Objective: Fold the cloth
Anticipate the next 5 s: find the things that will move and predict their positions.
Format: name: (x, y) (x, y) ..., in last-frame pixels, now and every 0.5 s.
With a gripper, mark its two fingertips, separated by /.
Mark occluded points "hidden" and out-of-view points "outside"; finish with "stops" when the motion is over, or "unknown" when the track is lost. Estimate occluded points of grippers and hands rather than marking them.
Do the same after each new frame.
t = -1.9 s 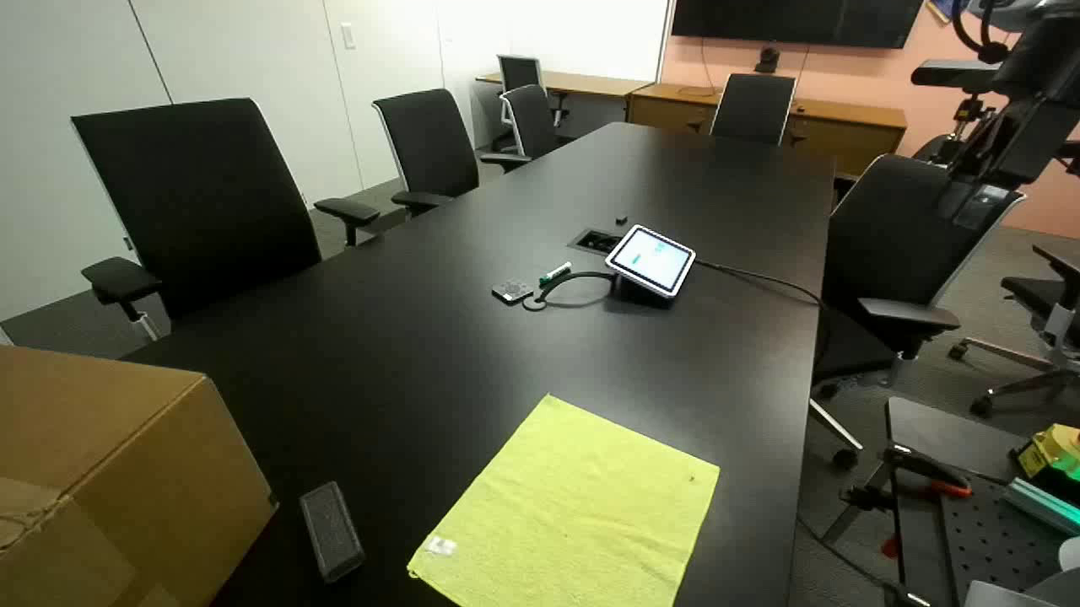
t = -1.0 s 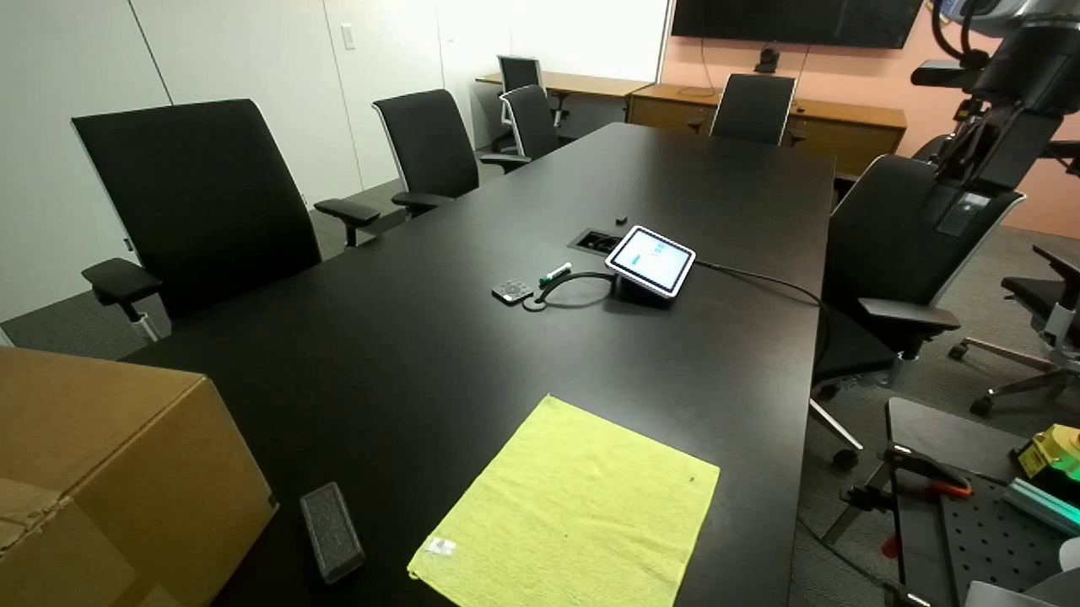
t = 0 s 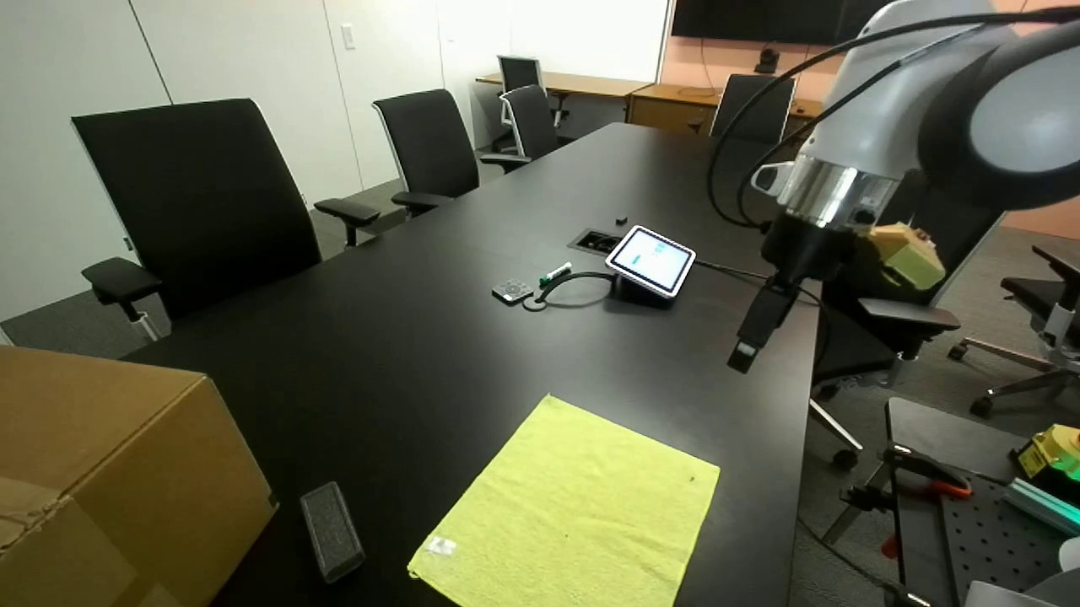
gripper: (754, 341)/(737, 368) (735, 395)/(710, 424) (723, 442)/(701, 473) (731, 463)/(711, 494) (733, 478)/(713, 510) (721, 467)/(699, 499) (710, 453)/(687, 482) (707, 452)/(683, 480) (703, 459)/(686, 481) (692, 474)/(688, 479) (693, 462)/(692, 464)

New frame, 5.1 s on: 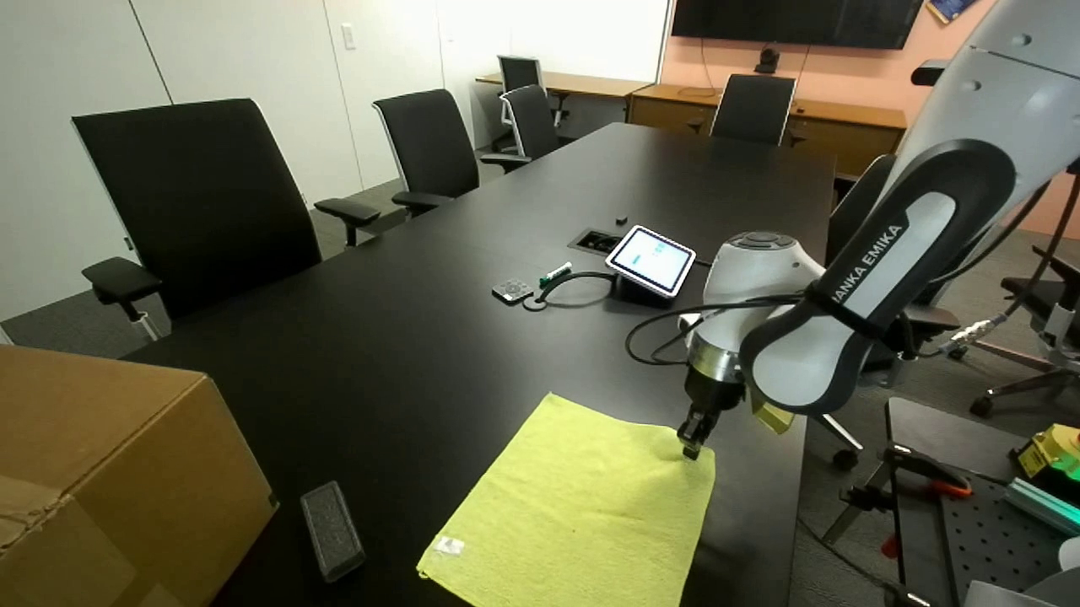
yellow cloth: (580, 524) (574, 516) (557, 509) (546, 508) (532, 500) (525, 502) stops
gripper: (691, 453)/(690, 455) (662, 418)/(661, 419) (611, 392)/(609, 393) (571, 387)/(569, 388) (525, 371)/(523, 372) (486, 388)/(484, 389) (472, 411)/(456, 419) (489, 392)/(450, 416) (545, 429)/(507, 466) (618, 480)/(587, 531) (657, 514)/(632, 572)

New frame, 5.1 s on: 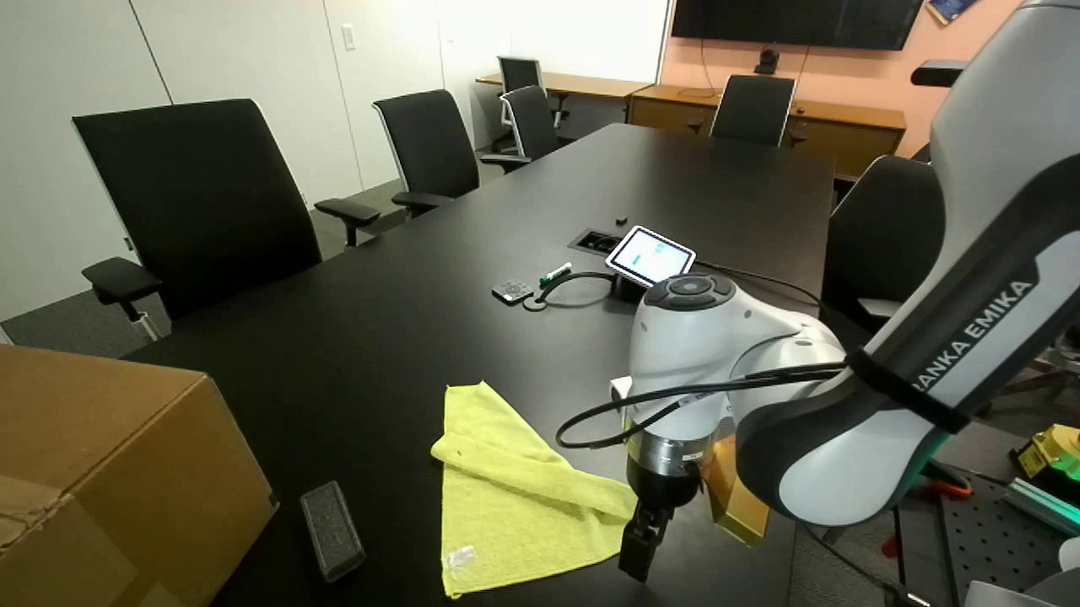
yellow cloth: (521, 501) (521, 501) (521, 501) (519, 501) (516, 501) (502, 506) (476, 518) (465, 527) (451, 530) stops
gripper: (661, 515)/(637, 573) (661, 496)/(634, 546) (658, 505)/(638, 540) (642, 515)/(638, 521) (633, 511)/(632, 513) (585, 513)/(584, 514) (515, 555)/(514, 556) (470, 603)/(470, 604) (375, 566)/(375, 568) (368, 562)/(367, 564) (379, 513)/(365, 549)

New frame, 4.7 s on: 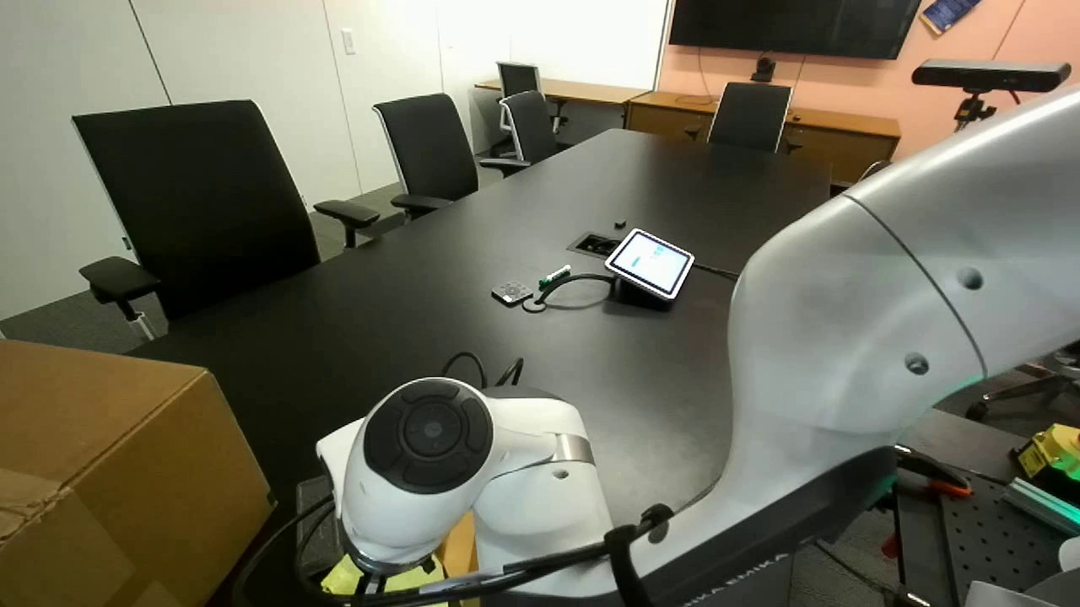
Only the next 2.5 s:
gripper: (377, 553)/(374, 564) (393, 467)/(369, 516) (494, 378)/(462, 425) (588, 344)/(549, 380) (683, 307)/(643, 337) (787, 273)/(748, 296)

